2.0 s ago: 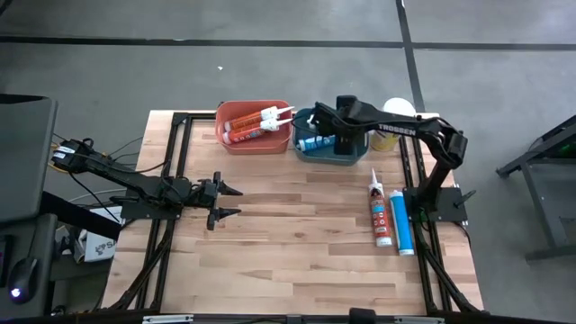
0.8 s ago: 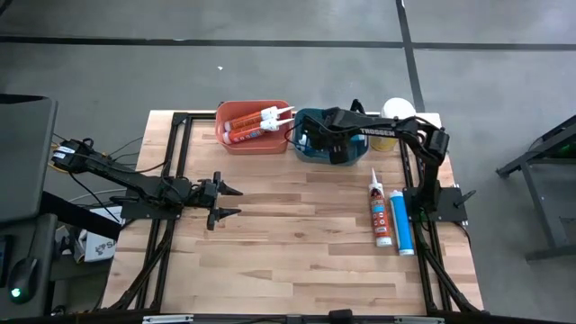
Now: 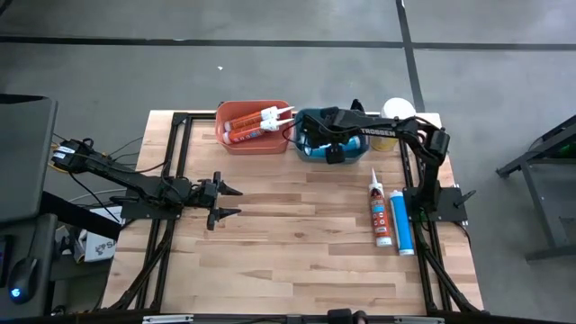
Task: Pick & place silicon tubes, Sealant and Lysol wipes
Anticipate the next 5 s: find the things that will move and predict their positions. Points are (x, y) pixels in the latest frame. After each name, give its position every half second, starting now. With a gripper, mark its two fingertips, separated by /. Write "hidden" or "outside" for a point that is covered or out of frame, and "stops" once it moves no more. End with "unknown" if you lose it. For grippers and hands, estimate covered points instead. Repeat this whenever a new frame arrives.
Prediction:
robot's right gripper: (332, 145)/(330, 129) (334, 142)/(334, 125) (330, 150)/(334, 134) (326, 148)/(337, 136) (328, 156)/(341, 148) (341, 172)/(355, 162) (347, 197)/(362, 186) (353, 218)/(370, 208) (353, 223)/(371, 214) (360, 226)/(378, 221) (372, 226)/(390, 224)

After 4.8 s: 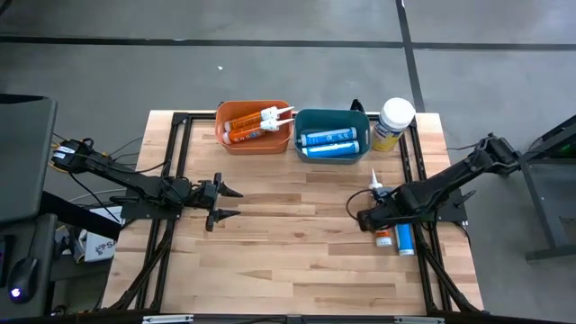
orange sealant tube with white nozzle: (380, 212) (378, 212) (377, 212) (378, 211) (369, 211) (355, 212) (341, 203) (318, 191) (302, 180) stops
robot's left gripper: (243, 197)/(241, 212) (243, 197)/(241, 212) (243, 197)/(241, 212) (243, 197)/(241, 212) (243, 197)/(241, 212) (243, 197)/(241, 212) (243, 195)/(241, 210) (238, 181)/(236, 198) (245, 174)/(244, 194) (272, 157)/(272, 175) (289, 157)/(289, 180)
robot's right gripper: (371, 225)/(389, 222) (368, 227)/(385, 226) (369, 229)/(386, 228) (372, 227)/(384, 227) (367, 228)/(378, 226) (352, 233)/(361, 228) (335, 220)/(342, 211) (313, 206)/(318, 194) (291, 198)/(295, 185) stops

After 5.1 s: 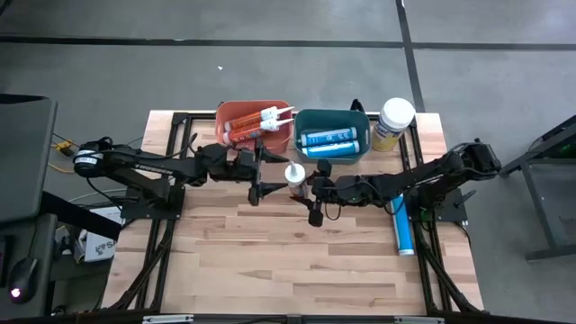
orange sealant tube with white nozzle: (297, 180) (296, 172) (292, 168) (280, 168) (276, 168) (276, 168) (277, 168) (276, 163) (271, 149) (266, 136) (263, 131)
robot's left gripper: (289, 160)/(288, 183) (290, 165)/(287, 188) (290, 163)/(287, 186) (296, 165)/(293, 188) (297, 166)/(294, 188) (297, 169)/(296, 180) (297, 169)/(296, 180) (296, 167)/(297, 178) (287, 150)/(289, 160) (277, 132)/(279, 142) (267, 116)/(269, 125)
robot's right gripper: (289, 195)/(292, 182) (287, 188)/(290, 175) (282, 185)/(284, 173) (273, 184)/(275, 171) (268, 187)/(270, 174) (268, 187)/(269, 175) (268, 188)/(270, 176) (276, 188)/(283, 167) (306, 188)/(317, 169) (310, 199)/(320, 181) (315, 212)/(325, 194)

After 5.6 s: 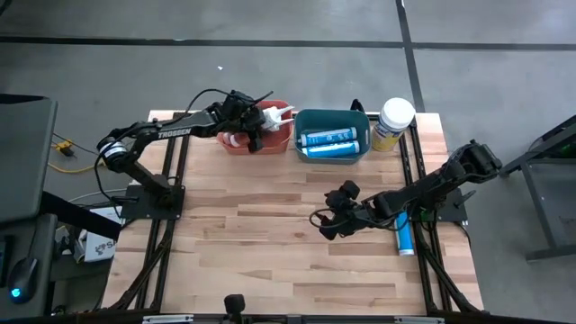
robot's left gripper: (268, 123)/(270, 131) (263, 127)/(265, 135) (260, 126)/(263, 139) (259, 124)/(263, 139) (259, 115)/(264, 130) (256, 124)/(257, 129) (258, 155)/(258, 155) (250, 181)/(250, 181) (242, 190)/(242, 190) (238, 194)/(238, 194) (236, 201)/(236, 201)
robot's right gripper: (314, 214)/(324, 197) (314, 214)/(324, 197) (314, 214)/(324, 197) (314, 214)/(324, 197) (314, 215)/(324, 198) (314, 215)/(324, 198) (314, 217)/(323, 200) (314, 213)/(324, 196) (324, 204)/(334, 188) (348, 190)/(363, 176) (362, 209)/(382, 198)

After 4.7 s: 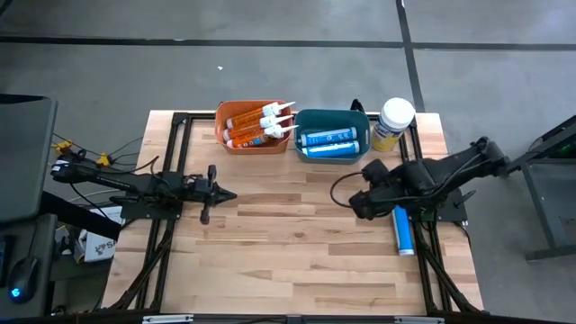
robot's right gripper: (360, 196)/(378, 183) (376, 220)/(397, 212) (385, 230)/(407, 225) (393, 231)/(414, 226) (394, 228)/(415, 224) (389, 232)/(410, 229) (389, 231)/(410, 230) (387, 231)/(408, 230) (388, 231)/(404, 230) stops

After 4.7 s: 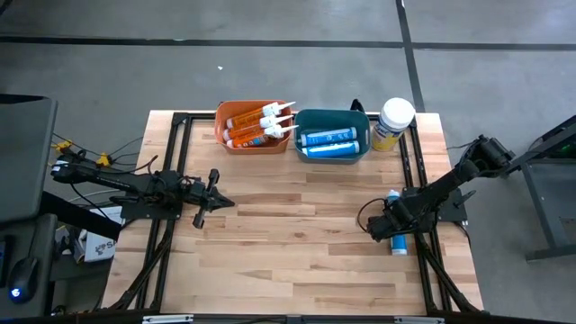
blue silicone tube: (396, 222) (396, 222) (379, 226) (364, 213) (354, 207) (344, 201) (335, 192) (321, 183) (315, 180) (315, 163) (325, 130)
robot's right gripper: (389, 231)/(402, 231) (389, 232)/(402, 231) (376, 234)/(388, 232) (357, 222)/(368, 219) (342, 213)/(352, 208) (335, 211)/(343, 205) (328, 200)/(336, 192) (311, 194)/(318, 183) (306, 192)/(312, 180) (307, 174)/(313, 163) (318, 144)/(324, 133)

